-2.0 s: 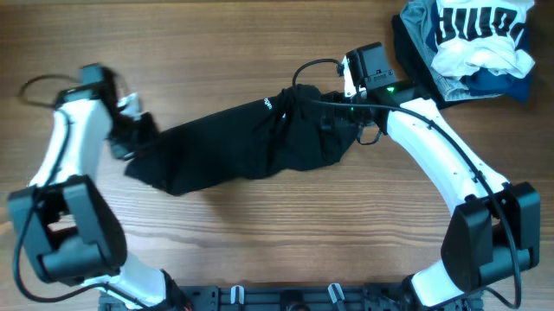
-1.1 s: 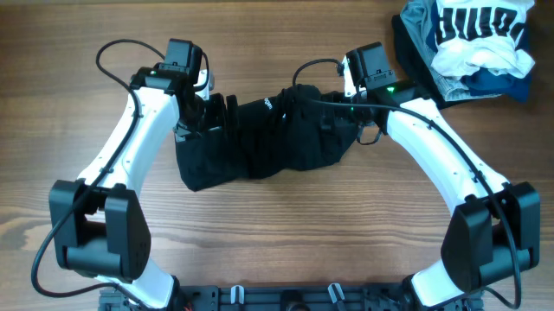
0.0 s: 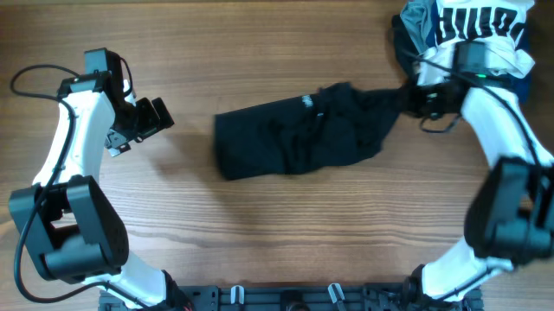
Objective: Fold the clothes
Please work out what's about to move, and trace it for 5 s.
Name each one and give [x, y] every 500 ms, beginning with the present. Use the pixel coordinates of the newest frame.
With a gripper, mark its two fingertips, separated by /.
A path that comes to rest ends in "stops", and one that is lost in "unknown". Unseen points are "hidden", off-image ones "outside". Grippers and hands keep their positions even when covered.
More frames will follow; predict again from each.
black garment with white logo: [306, 133] [302, 132] [288, 138] [286, 139] [285, 138] [274, 150] [273, 152] [274, 152] [270, 153] [259, 153] [265, 144]
robot's left gripper: [132, 145]/[169, 126] [128, 142]/[166, 122] [128, 138]/[165, 119] [129, 136]/[166, 116] [131, 135]/[167, 115] [134, 132]/[170, 113] [212, 127]/[248, 122] [218, 143]/[245, 134] [226, 147]/[227, 147] [172, 136]/[202, 128] [139, 137]/[173, 117]
robot's right gripper: [387, 101]/[387, 101] [293, 99]/[293, 99] [226, 141]/[256, 130] [293, 131]/[316, 126] [300, 148]/[300, 147] [266, 142]/[300, 135] [303, 93]/[339, 87] [312, 88]/[348, 83] [312, 88]/[349, 83] [311, 95]/[348, 90] [273, 146]/[273, 146]

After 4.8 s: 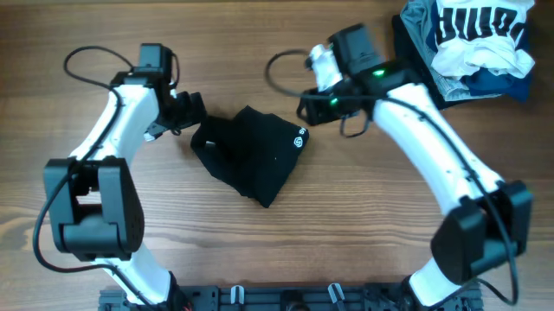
black garment with white logo: [253, 153] [280, 134] [307, 115] [316, 106] [324, 97] [331, 86] [338, 81] [389, 67] [450, 50] [492, 66] [511, 61]
robot's left gripper: [164, 130]/[202, 118] [128, 140]/[160, 117] [127, 137]/[160, 114] [112, 139]/[145, 114] stops
robot's right gripper: [299, 114]/[314, 110] [270, 157]/[271, 157] [333, 100]/[337, 99] [297, 116]/[321, 111] [313, 150]/[339, 147] [296, 93]/[326, 79] [282, 102]/[307, 90] [332, 80]/[333, 80] outside outside [539, 14]/[540, 15]

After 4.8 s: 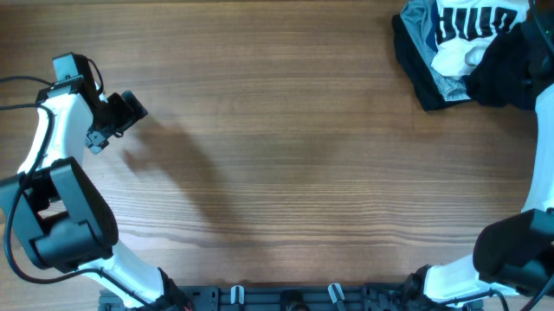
black garment with white logo: [512, 66] [509, 53] [506, 40] [502, 31] [499, 28] [494, 31] [490, 35] [489, 38] stops
robot's right gripper: [552, 26]/[552, 27] outside outside outside outside/[476, 0] outside outside outside/[513, 15] outside [427, 19]/[480, 18] [378, 135]/[428, 115]

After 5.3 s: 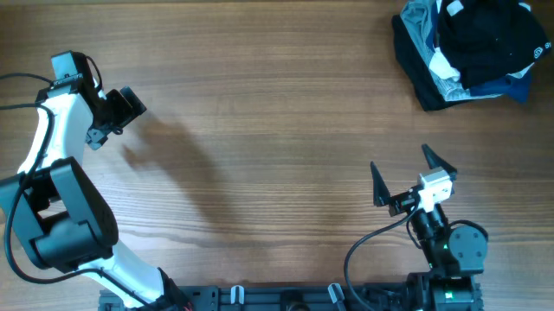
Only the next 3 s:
robot's left gripper: [109, 135]/[141, 110] [109, 135]/[141, 110] [108, 135]/[141, 111] [78, 100]/[123, 80] [121, 163]/[164, 154] [122, 171]/[165, 161] [122, 171]/[165, 161]

